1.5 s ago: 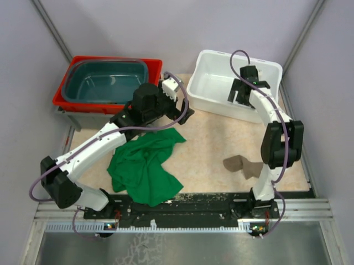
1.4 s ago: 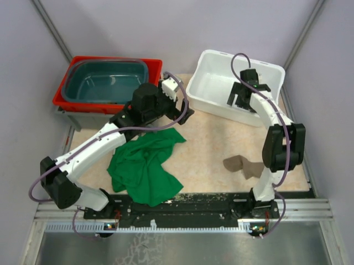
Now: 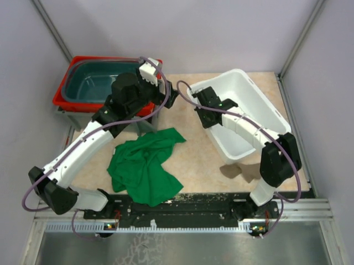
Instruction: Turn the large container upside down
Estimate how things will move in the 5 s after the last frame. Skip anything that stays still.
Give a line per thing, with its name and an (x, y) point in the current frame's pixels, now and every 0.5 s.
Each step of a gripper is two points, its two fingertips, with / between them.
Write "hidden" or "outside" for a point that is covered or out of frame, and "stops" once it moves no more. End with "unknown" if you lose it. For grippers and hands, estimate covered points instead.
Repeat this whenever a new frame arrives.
large white tub: (240, 115) (223, 107) (204, 93) (203, 91) (222, 91) (223, 103) (222, 110) (222, 110) (240, 109) (261, 108) (267, 107)
robot's left gripper: (161, 82)/(179, 91) (150, 77)/(168, 84) (147, 75)/(165, 81) (148, 76)/(165, 82) (151, 78)/(168, 84) (153, 79)/(169, 84) (154, 80)/(170, 85) (133, 75)/(152, 77) (133, 79)/(153, 81) (138, 82)/(156, 84) (140, 89)/(159, 90)
robot's right gripper: (206, 124)/(208, 124) (203, 89)/(205, 89) (194, 65)/(195, 66) (212, 65)/(212, 67) (244, 72)/(242, 76) (254, 91)/(259, 100) (255, 95)/(266, 103) (178, 95)/(188, 96) (202, 103)/(211, 104) (207, 106)/(217, 106) (229, 102)/(236, 103)

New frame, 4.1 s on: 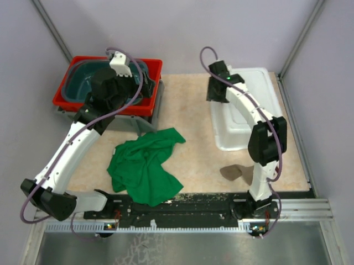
large white tub: (247, 109) (264, 108) (268, 107) stops
translucent teal tub: (105, 82) (105, 82) (105, 82) (105, 82) (105, 82) (105, 81) (105, 80) (106, 78) (87, 42) (155, 56) (204, 71)
robot's left gripper: (135, 81)/(154, 82) (137, 83)/(156, 84) (140, 89)/(159, 90) (139, 88)/(158, 89) (138, 81)/(158, 82) (137, 80)/(151, 81) (144, 85)/(147, 85) (138, 76)/(141, 77) (122, 43)/(126, 44) (181, 52)/(183, 53) (197, 72)/(196, 73)
robot's right gripper: (211, 100)/(220, 101) (206, 108)/(216, 108) (230, 98)/(237, 99) (234, 102)/(236, 102) (229, 101)/(232, 101) (227, 101)/(233, 102) (228, 105)/(233, 106) (228, 103)/(234, 105) (232, 88)/(238, 89) (281, 77)/(287, 82) (286, 76)/(293, 82)

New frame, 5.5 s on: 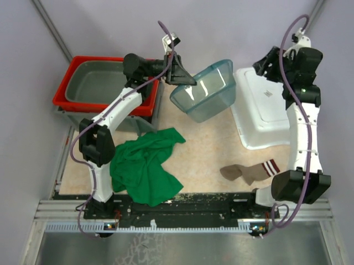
translucent teal tub: (205, 91) (199, 101) (194, 108) (190, 116) (190, 114) (190, 112) (189, 113) (192, 118) (195, 119) (197, 120) (198, 124)
robot's left gripper: (195, 82)/(195, 81) (178, 97)/(177, 97) (177, 105)/(175, 105) (179, 108)/(178, 108) (180, 107)/(179, 107) (180, 106)/(179, 106) (181, 107)/(180, 107) (182, 105)/(181, 105) (181, 103)/(180, 103) (183, 100)/(182, 99) (190, 96)/(188, 94)
robot's right gripper: (255, 65)/(266, 68) (237, 77)/(238, 75) (220, 89)/(219, 85) (217, 95)/(216, 91) (229, 89)/(230, 78) (224, 97)/(224, 87) (218, 96)/(218, 87) (217, 94)/(217, 94) (217, 98)/(217, 98) (219, 105)/(219, 105) (226, 105)/(226, 105)

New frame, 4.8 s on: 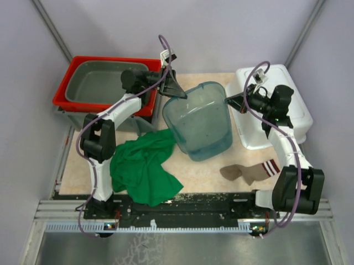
translucent teal tub: (199, 121) (197, 130) (199, 128) (204, 126) (208, 123) (212, 122) (210, 124) (209, 127) stops
robot's left gripper: (187, 97)/(186, 95) (194, 95)/(192, 92) (196, 88)/(197, 84) (186, 87)/(193, 84) (180, 78)/(189, 77) (176, 72)/(185, 72) (175, 73)/(185, 73) (170, 74)/(181, 75) (168, 73)/(179, 74) (171, 78)/(183, 77) (170, 79)/(182, 78)
robot's right gripper: (224, 99)/(225, 99) (225, 111)/(226, 111) (229, 114)/(229, 114) (231, 116)/(231, 116) (232, 110)/(232, 110) (231, 98)/(231, 98) (229, 95)/(236, 97) (238, 95)/(254, 99) (251, 130)/(269, 138) (249, 127)/(264, 138) (243, 117)/(258, 130)

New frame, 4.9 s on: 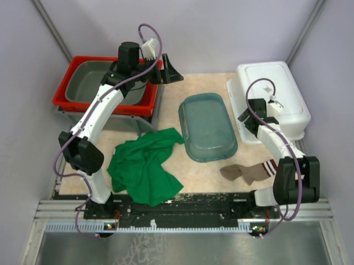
translucent teal tub: (208, 128) (208, 128) (208, 128) (208, 128) (208, 128) (208, 128) (208, 128) (209, 120) (209, 101) (210, 95) (211, 94)
robot's left gripper: (171, 79)/(183, 78) (170, 79)/(182, 78) (164, 82)/(177, 83) (163, 82)/(176, 82) (164, 83)/(177, 83) (157, 81)/(171, 81) (129, 62)/(146, 58) (121, 61)/(138, 55) (117, 65)/(134, 58) (116, 64)/(135, 59) (130, 84)/(146, 83)
robot's right gripper: (246, 120)/(259, 133) (227, 97)/(243, 107) (217, 78)/(233, 86) (228, 79)/(242, 87) (229, 76)/(244, 85) (194, 91)/(211, 94) (179, 140)/(196, 136) (187, 146)/(205, 144) (187, 112)/(205, 114) (195, 112)/(213, 114) (201, 103)/(220, 104)

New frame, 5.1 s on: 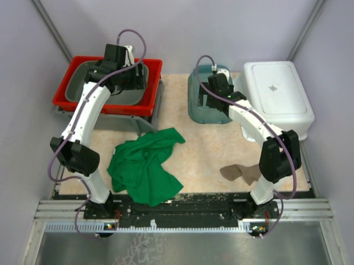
dark grey tub: (107, 83) (106, 83) (104, 78) (110, 56) (144, 50) (186, 101) (206, 125) (205, 134) (199, 145) (215, 160) (217, 167)
brown sock with striped cuff: (250, 172) (250, 172) (250, 172) (250, 172) (250, 172) (250, 172) (250, 172) (250, 172) (250, 172) (268, 175) (277, 177)
robot's left gripper: (131, 87)/(146, 86) (140, 96)/(150, 96) (142, 92)/(143, 92) (129, 57)/(131, 57) (145, 68)/(145, 68) (184, 117)/(184, 117) (207, 128)/(206, 128) (197, 125)/(196, 125) (182, 133)/(182, 132) (186, 148)/(188, 143) (174, 163)/(184, 154)
robot's right gripper: (202, 101)/(221, 103) (203, 101)/(223, 102) (208, 97)/(228, 98) (216, 96)/(237, 99) (245, 93)/(270, 100) (281, 96)/(307, 110) (275, 102)/(301, 114) (263, 109)/(289, 118) (259, 111)/(285, 119) (254, 114)/(279, 121) (248, 120)/(272, 127)

